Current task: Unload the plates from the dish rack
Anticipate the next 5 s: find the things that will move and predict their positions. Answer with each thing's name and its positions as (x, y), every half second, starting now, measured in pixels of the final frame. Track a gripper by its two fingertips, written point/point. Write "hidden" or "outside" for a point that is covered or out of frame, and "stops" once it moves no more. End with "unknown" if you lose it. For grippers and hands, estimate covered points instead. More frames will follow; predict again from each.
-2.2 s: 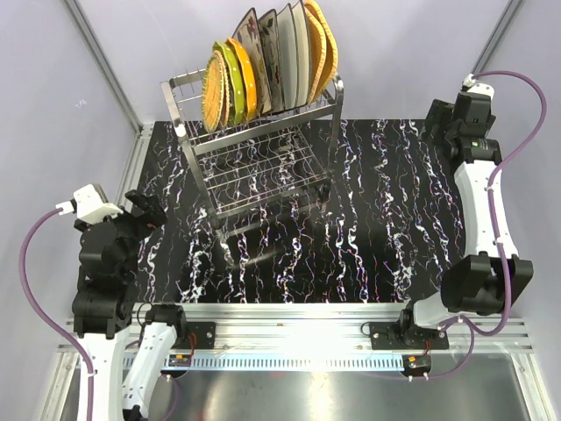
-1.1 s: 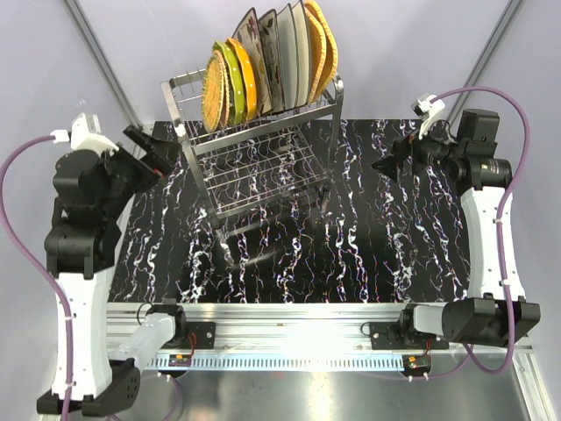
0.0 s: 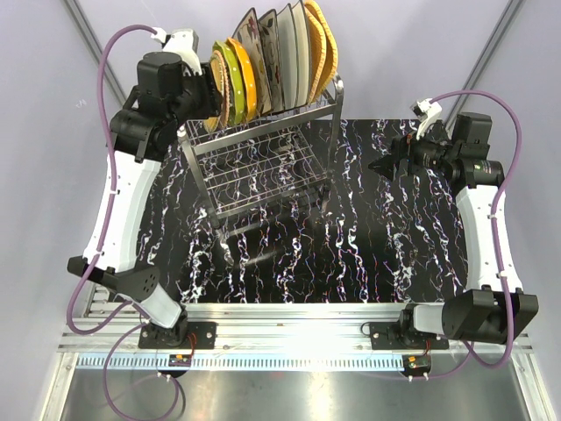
yellow bamboo plate: (213, 91) (213, 91) (213, 91) (213, 91) (213, 91) (213, 91) hidden hidden (206, 68) (238, 107) (287, 169)
robot's left gripper: (206, 98)/(221, 97) (213, 96)/(224, 97) (221, 102)/(231, 103) (218, 99)/(231, 101) (217, 99)/(226, 100) (221, 104)/(227, 105) (221, 99)/(221, 99) (210, 82)/(210, 82) (205, 90)/(206, 91) (234, 133)/(234, 133) (272, 192)/(272, 193)
robot's right gripper: (370, 165)/(389, 152) (369, 165)/(389, 152) (369, 165)/(389, 152) (369, 165)/(389, 153) (369, 165)/(389, 153) (369, 165)/(389, 153) (369, 165)/(389, 153) (369, 165)/(389, 153) (368, 163)/(387, 149) (366, 162)/(380, 144) (366, 153)/(374, 147)

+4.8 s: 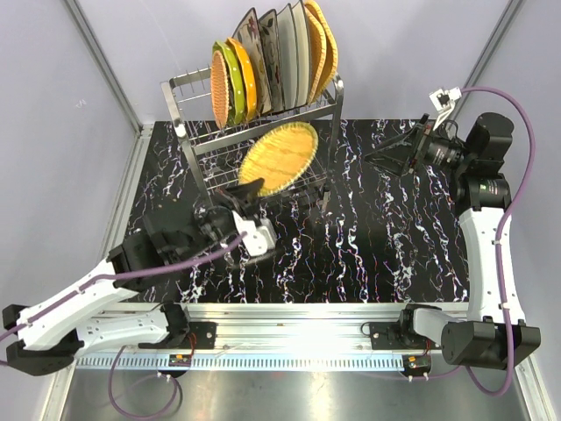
yellow bamboo plate: (278, 159) (305, 189) (316, 195) (321, 196) (333, 189) (352, 179) (362, 182) (365, 182) (369, 160) (370, 156) (371, 156)
robot's left gripper: (265, 183)/(265, 183) (288, 208)/(288, 209) (299, 212)/(299, 213) (306, 212)/(306, 212) (308, 193)/(310, 222) (290, 191)/(308, 224) (268, 193)/(298, 220) (256, 194)/(289, 216) (256, 194)/(289, 214) (261, 191)/(295, 209) (260, 189)/(294, 205)
robot's right gripper: (366, 157)/(375, 147) (362, 153)/(368, 154) (345, 174)/(356, 179) (343, 183)/(344, 184) (354, 175)/(354, 175) (376, 171)/(376, 172) (383, 177)/(383, 177) (385, 177)/(386, 177) (386, 154)/(386, 154) (386, 147)/(387, 147) (386, 151)/(391, 153)

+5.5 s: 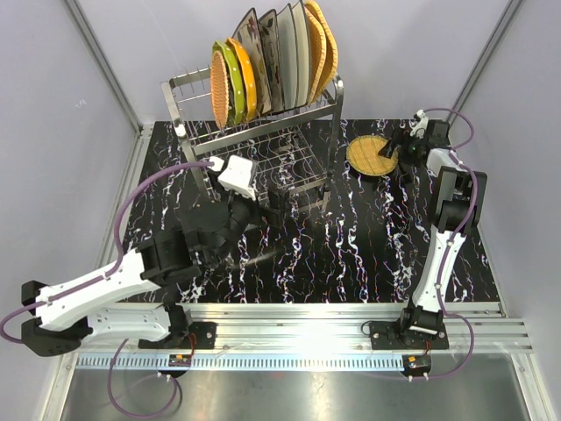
small orange woven plate: (220, 89) (220, 89) (220, 89) (220, 89) (220, 89) (220, 89) hidden (210, 69) (202, 58) (201, 62) (231, 94)
robot's left gripper: (250, 178)/(287, 190) (212, 128)/(249, 128) (197, 98)/(219, 91) (215, 100)/(231, 96) (219, 101)/(232, 98) (228, 100)/(237, 100) (224, 97)/(226, 97) (216, 83)/(217, 84) (207, 79)/(208, 79) (204, 94)/(205, 94) (226, 123)/(227, 124)
robot's right gripper: (379, 155)/(398, 161) (386, 157)/(408, 156) (380, 165)/(399, 157) (377, 165)/(395, 158) (376, 164)/(394, 158) (376, 164)/(394, 158) (376, 164)/(394, 158) (376, 164)/(394, 158) (376, 161)/(394, 155) (374, 156)/(390, 148) (361, 162)/(371, 151)

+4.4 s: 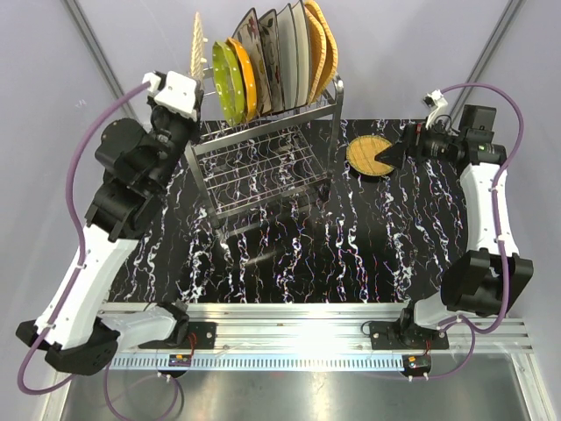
small orange woven plate: (197, 58) (227, 90) (261, 124) (288, 154) (305, 172) (316, 180) (321, 182) (323, 181) (348, 173) (365, 167) (374, 152)
robot's left gripper: (201, 90)/(203, 91) (223, 119)/(224, 120) (253, 150)/(254, 151) (275, 174)/(275, 175) (294, 195)/(294, 196) (303, 198)/(303, 199) (308, 197)/(308, 198) (308, 183)/(310, 212) (291, 183)/(307, 216) (258, 179)/(289, 203) (239, 184)/(273, 200)
robot's right gripper: (376, 157)/(391, 150) (361, 161)/(372, 150) (361, 156)/(370, 146) (363, 143)/(371, 139) (361, 141)/(369, 141) (341, 164)/(348, 167) (339, 174)/(339, 175) (342, 171)/(342, 171) (366, 168)/(366, 168) (384, 163)/(384, 163) (391, 150)/(391, 150)

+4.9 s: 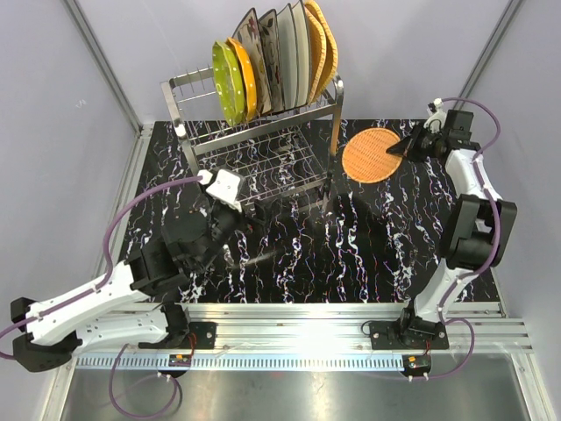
robot's left gripper: (241, 182)/(276, 199) (236, 190)/(270, 202) (237, 192)/(271, 203) (225, 167)/(261, 170) (210, 127)/(245, 122) (196, 100)/(224, 91) (210, 92)/(228, 86) (223, 90)/(236, 86) (233, 81)/(240, 78) (236, 74)/(239, 73) (226, 55)/(226, 55)
robot's right gripper: (390, 152)/(390, 152) (391, 143)/(391, 143) (386, 143)/(393, 148) (385, 141)/(404, 145) (390, 154)/(411, 150) (372, 152)/(390, 140) (366, 158)/(383, 149) stops

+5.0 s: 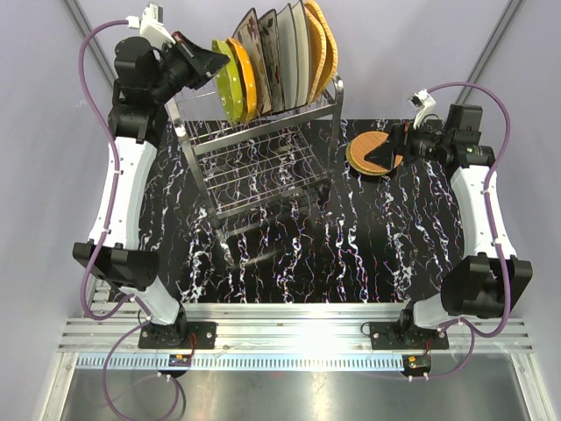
green polka-dot plate: (228, 81) (228, 77) (225, 63) (221, 58) (217, 55) (217, 66) (216, 67) (214, 66) (211, 62) (206, 58) (200, 55)
robot's left gripper: (226, 56)/(226, 56) (224, 48)/(224, 48) (216, 30)/(216, 30) (211, 25)/(211, 25) (201, 19)/(201, 19) (202, 29)/(202, 29) (201, 31)/(201, 31) (200, 36)/(200, 36) (197, 34)/(197, 34) (185, 36)/(185, 36) (178, 49)/(177, 44)
robot's right gripper: (365, 157)/(382, 149) (365, 156)/(382, 149) (364, 154)/(379, 145) (334, 142)/(346, 122) (277, 129)/(294, 103) (226, 113)/(254, 85) (208, 97)/(242, 75) (210, 88)/(236, 72) (217, 76)/(226, 71) (212, 71)/(220, 64) (209, 62)/(216, 56)

